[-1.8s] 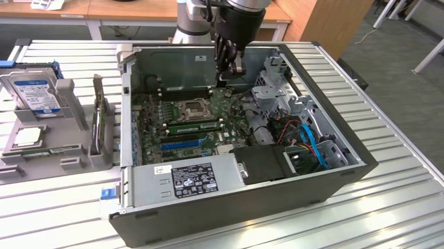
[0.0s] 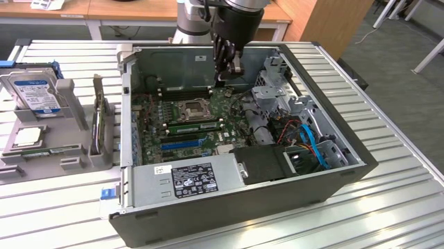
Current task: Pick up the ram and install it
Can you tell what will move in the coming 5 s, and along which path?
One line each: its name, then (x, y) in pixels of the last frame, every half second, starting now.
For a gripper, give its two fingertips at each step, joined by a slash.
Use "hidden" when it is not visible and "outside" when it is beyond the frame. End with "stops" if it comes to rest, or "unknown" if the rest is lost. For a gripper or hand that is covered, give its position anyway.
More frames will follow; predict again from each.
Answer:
black robot gripper: (219, 86)/(220, 87) (217, 86)/(218, 87) (215, 86)/(216, 87) (213, 86)/(213, 88) (211, 86)/(211, 88) stops

